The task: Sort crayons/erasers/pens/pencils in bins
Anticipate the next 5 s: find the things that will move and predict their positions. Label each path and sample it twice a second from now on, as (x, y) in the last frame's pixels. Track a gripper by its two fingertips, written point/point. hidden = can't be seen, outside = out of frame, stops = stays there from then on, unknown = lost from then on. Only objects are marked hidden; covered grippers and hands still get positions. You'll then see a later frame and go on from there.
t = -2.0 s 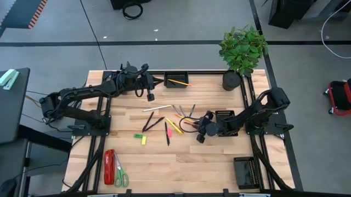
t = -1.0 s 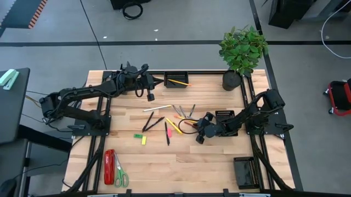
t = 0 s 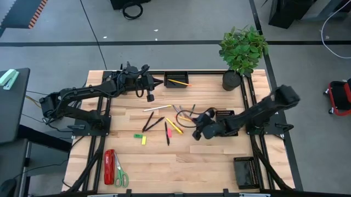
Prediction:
red crayon: (185, 119) (216, 119) (222, 124) (225, 127) (225, 127) (226, 127) (226, 127) (226, 127) (226, 127) (226, 127) hidden
robot's right gripper: (192, 120)/(193, 119) (218, 121)/(219, 121) (228, 124)/(228, 124) (223, 123)/(226, 121) (200, 125)/(202, 122) (177, 135)/(179, 132) (174, 130)/(176, 127) (179, 129)/(181, 126) (181, 129)/(181, 128) (181, 128)/(182, 127) (183, 125)/(184, 123)

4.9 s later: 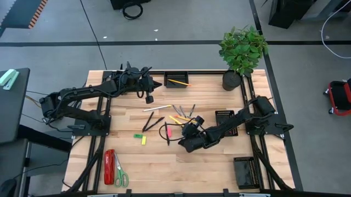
yellow pen: (178, 122) (185, 119) (192, 117) (196, 113) (186, 105) (179, 99) (174, 95) stops
robot's left gripper: (161, 85)/(161, 85) (161, 85)/(161, 85) (161, 85)/(161, 86) (160, 104)/(159, 104) (157, 101)/(157, 102) (163, 91)/(163, 94) (166, 91)/(165, 99) (165, 90)/(164, 97) (167, 89)/(167, 95) (167, 91)/(167, 94) (166, 92)/(166, 94)
robot's right gripper: (182, 126)/(183, 124) (192, 120)/(193, 119) (202, 129)/(203, 128) (200, 117)/(201, 116) (190, 109)/(191, 108) (181, 104)/(182, 102) (176, 98)/(177, 96) stops

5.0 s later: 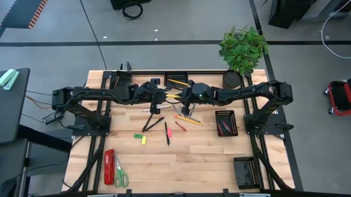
yellow pen: (172, 96) (156, 76) hidden hidden hidden (117, 85) stops
robot's left gripper: (166, 92)/(166, 94) (149, 78)/(150, 79) (122, 80)/(123, 81) (115, 81)/(116, 82) (115, 83)/(117, 84) (115, 83)/(119, 86) (135, 78)/(138, 83) (140, 78)/(143, 83) (132, 74)/(135, 78) (138, 73)/(141, 77) (149, 95)/(151, 100)
robot's right gripper: (174, 99)/(175, 97) (177, 102)/(179, 96) (181, 99)/(183, 94) (177, 100)/(178, 95) (177, 102)/(178, 96) (177, 106)/(178, 100) (177, 108)/(177, 102) (177, 109)/(177, 103) (178, 110)/(178, 104) (179, 109)/(180, 103) (182, 106)/(182, 100)

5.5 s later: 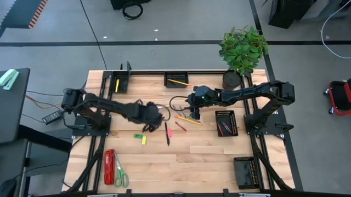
robot's left gripper: (148, 113)/(151, 116) (159, 125)/(162, 129) (167, 128)/(167, 130) (157, 124)/(158, 126) (156, 119)/(158, 123) (159, 121)/(160, 125) (160, 121)/(161, 124) (160, 120)/(161, 124) (157, 120)/(158, 123) (154, 117)/(155, 120) (154, 117)/(155, 119)

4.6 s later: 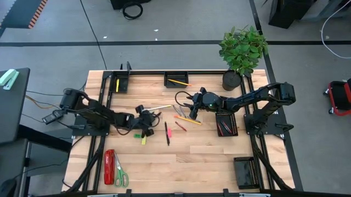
black pen: (153, 120) (153, 120) (153, 118) (144, 107) hidden hidden hidden hidden (120, 84) stops
robot's left gripper: (154, 117)/(155, 119) (154, 118)/(154, 119) (155, 117)/(155, 118) (145, 103)/(145, 104) (128, 85)/(129, 85) (116, 82)/(118, 82) (114, 83)/(118, 83) (124, 86)/(129, 88) (144, 109)/(147, 113) (144, 114)/(146, 118) (143, 117)/(145, 121)
robot's right gripper: (184, 103)/(186, 98) (184, 103)/(186, 98) (184, 104)/(187, 98) (184, 104)/(187, 99) (184, 104)/(186, 99) (183, 106)/(185, 100) (183, 106)/(185, 101) (183, 106)/(185, 101) (183, 111)/(185, 106) (184, 110)/(187, 105) (185, 108)/(188, 103)

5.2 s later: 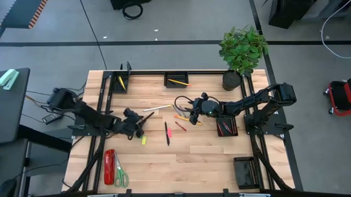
black pen: (145, 119) (145, 119) (148, 118) (146, 108) hidden hidden hidden hidden (122, 84) stops
robot's left gripper: (144, 117)/(146, 121) (144, 118)/(146, 120) (149, 119)/(150, 120) (142, 101)/(143, 102) (123, 83)/(124, 84) (118, 81)/(120, 82) (118, 80)/(121, 80) (131, 84)/(135, 87) (154, 109)/(155, 113) (161, 112)/(161, 116) (163, 109)/(163, 112)
robot's right gripper: (185, 108)/(188, 103) (186, 108)/(188, 103) (186, 109)/(188, 104) (186, 110)/(188, 105) (187, 113)/(189, 107) (186, 114)/(188, 109) (186, 115)/(188, 109) (186, 115)/(188, 109) (186, 114)/(188, 109) (186, 122)/(189, 117) (182, 129)/(185, 123)

